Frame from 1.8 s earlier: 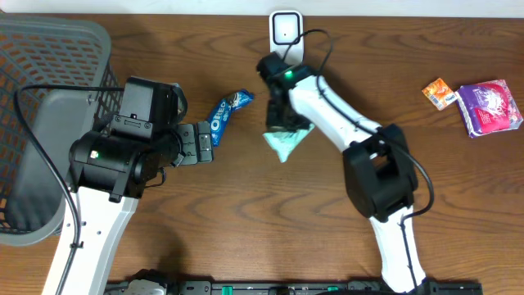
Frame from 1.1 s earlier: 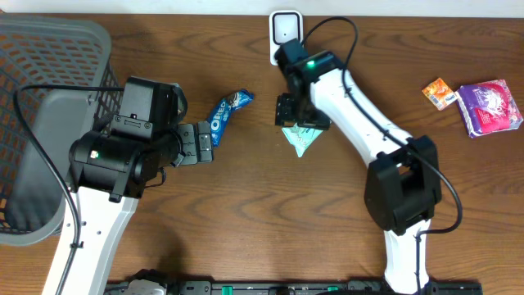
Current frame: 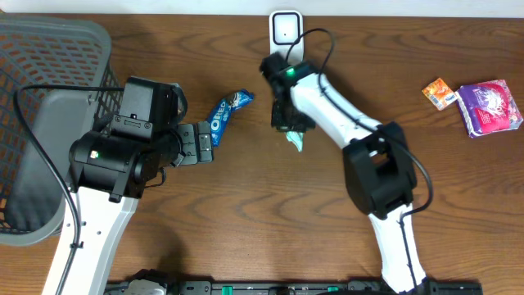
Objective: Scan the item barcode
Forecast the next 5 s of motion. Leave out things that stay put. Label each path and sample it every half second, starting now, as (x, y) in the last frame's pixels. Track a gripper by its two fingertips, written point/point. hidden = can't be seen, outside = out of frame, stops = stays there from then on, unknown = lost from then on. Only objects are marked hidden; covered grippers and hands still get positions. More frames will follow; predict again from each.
mint green wipes packet: (294, 129) (293, 111) (306, 123) (311, 127) (313, 128) (319, 132) (323, 133) stops
robot's right gripper: (289, 129)/(295, 130) (290, 116)/(293, 118) (334, 126)/(350, 139) (323, 106)/(323, 106) (314, 125)/(314, 125) (325, 123)/(337, 125) (304, 130)/(324, 131) (300, 130)/(320, 127) (318, 136)/(328, 135) (307, 119)/(310, 120) (306, 123)/(309, 127)

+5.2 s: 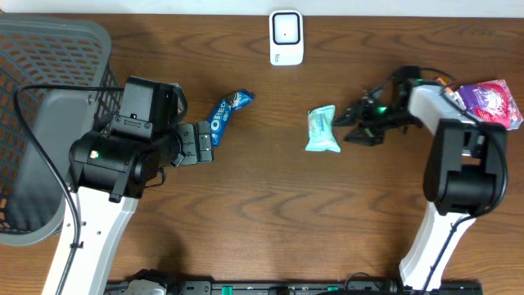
mint green wipes packet: (323, 129) (324, 130) (321, 132) (313, 125) (296, 63) (288, 32) (287, 21) (300, 23) (440, 70) (451, 107) (450, 128)
robot's right gripper: (333, 125)/(345, 138) (330, 112)/(354, 121) (316, 128)/(333, 134) (313, 129)/(313, 130) (297, 47)/(298, 48) (300, 5)/(301, 6) (290, 19)/(291, 20) (304, 21)/(305, 21) (449, 64)/(450, 65) (455, 99)/(461, 101) (467, 101)/(488, 107)

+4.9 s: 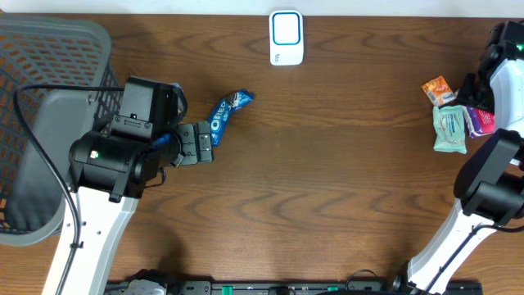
blue Oreo pack: (226, 115) (226, 115) (226, 115) (226, 115) (228, 117) (236, 117) (234, 118) (229, 116) (248, 112) (284, 124) (297, 139)
robot's right gripper: (470, 104)/(492, 110) (374, 53)/(407, 63) (249, 71)/(278, 83) (209, 107)/(231, 120) (237, 120)/(237, 120) (259, 99)/(277, 107) (222, 108)/(244, 117) (234, 107)/(234, 107) (252, 104)/(252, 104) (295, 114)/(295, 114) (305, 116)/(329, 122)

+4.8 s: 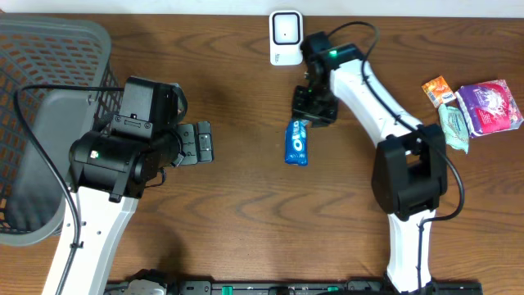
blue Oreo pack: (297, 138) (298, 139) (296, 140) (287, 139) (284, 92) (280, 44) (301, 38) (322, 32) (404, 67) (468, 98) (463, 106)
robot's right gripper: (296, 120)/(313, 125) (294, 116)/(327, 125) (289, 121)/(310, 129) (286, 122)/(286, 123) (283, 81)/(284, 82) (280, 34)/(281, 35) (297, 16)/(298, 16) (326, 16)/(327, 17) (471, 66)/(472, 66) (470, 83)/(481, 87) (462, 77)/(503, 97)

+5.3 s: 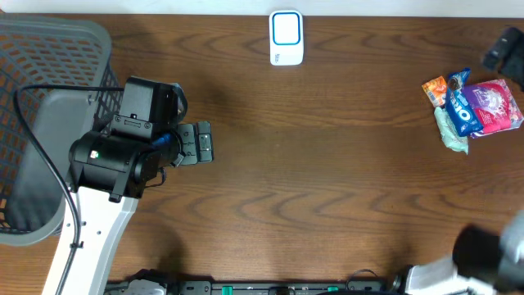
robot's right gripper: (485, 59)/outside (457, 131)/(510, 156) (428, 200)/(479, 223) (424, 208)/(474, 231) (433, 211)/(487, 234) (425, 205)/(483, 213) (392, 183)/(441, 182) (374, 173)/(421, 164) (369, 167)/(414, 159) (370, 169)/(414, 166) (371, 169)/(415, 166)

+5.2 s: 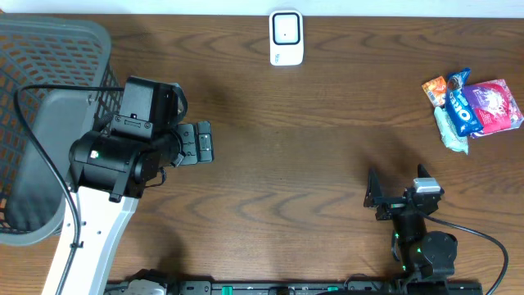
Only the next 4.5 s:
robot's left gripper: (158, 144)/(205, 139) (158, 144)/(205, 139) (158, 144)/(205, 139) (155, 153)/(201, 148) (163, 177)/(205, 182) (153, 180)/(194, 182) (139, 168)/(180, 166) stops

